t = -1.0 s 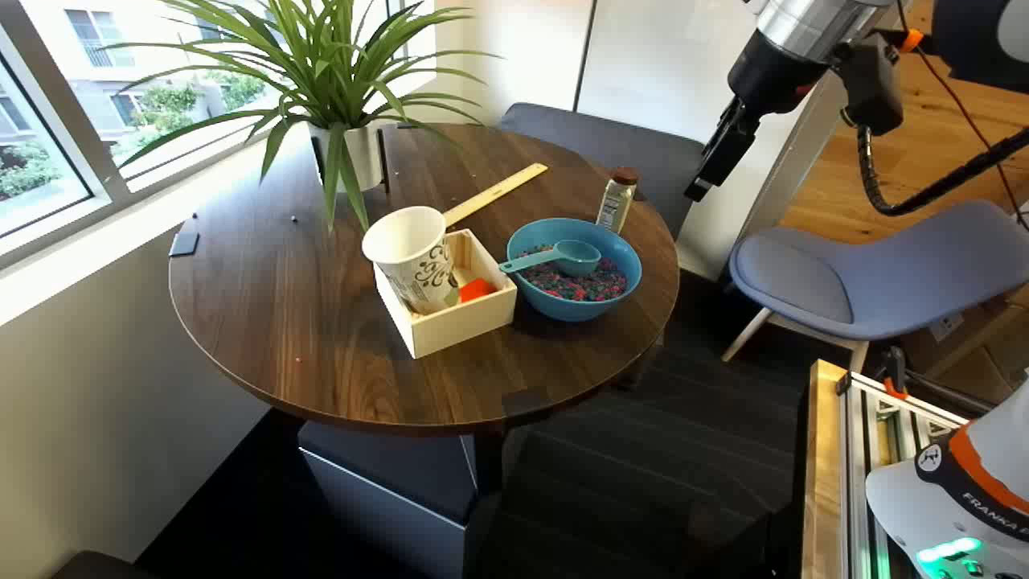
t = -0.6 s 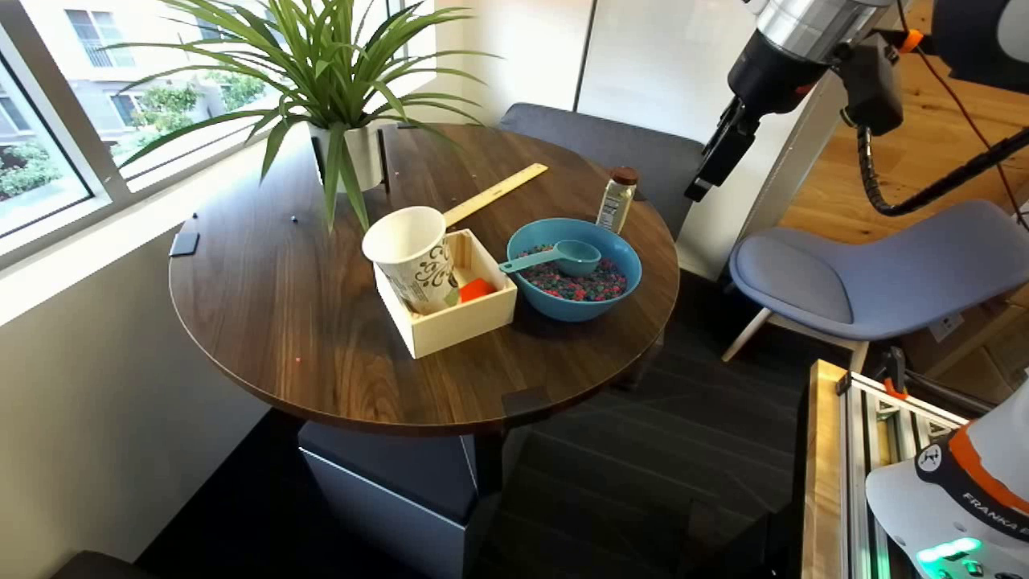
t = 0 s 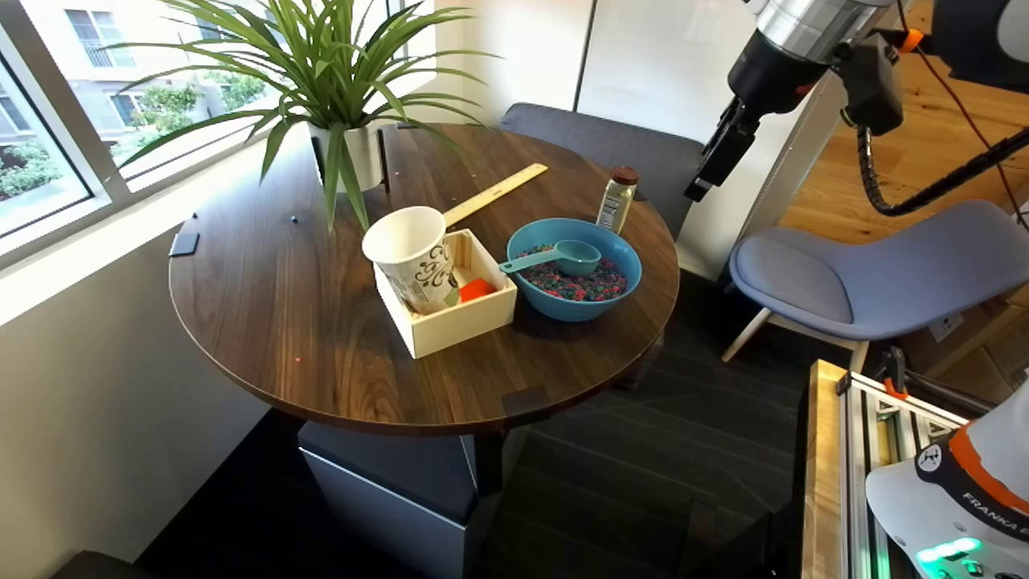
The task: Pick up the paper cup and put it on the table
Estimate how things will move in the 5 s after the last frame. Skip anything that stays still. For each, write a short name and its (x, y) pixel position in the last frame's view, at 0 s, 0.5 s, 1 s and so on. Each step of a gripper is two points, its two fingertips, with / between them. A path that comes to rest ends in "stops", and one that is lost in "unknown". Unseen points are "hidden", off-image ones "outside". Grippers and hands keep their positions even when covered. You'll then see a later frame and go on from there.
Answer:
white patterned paper cup: (412, 257) (412, 257) (412, 257) (412, 257) (412, 257) (412, 257) (417, 257) (432, 255) (447, 254) (412, 167) (317, 238)
gripper: (707, 156)/(692, 195) (697, 140)/(681, 179) (621, 83)/(603, 125) (561, 137)/(534, 184) (572, 162)/(526, 203) (517, 176)/(445, 203) (467, 216)/(398, 241) (477, 221)/(453, 231) (477, 220)/(474, 221) (454, 128)/(451, 129) (362, 191)/(359, 192)

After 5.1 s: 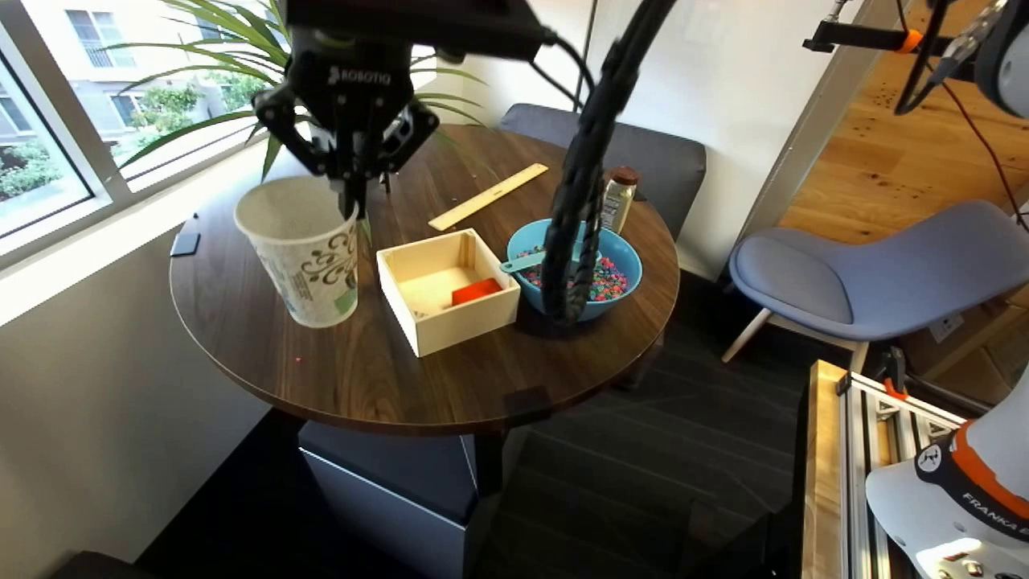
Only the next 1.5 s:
white patterned paper cup: (304, 249) (311, 273) (320, 279) (324, 277)
gripper: (355, 211)/(352, 211) (349, 250)/(346, 250) (365, 252)/(357, 253) (381, 220)/(320, 223)

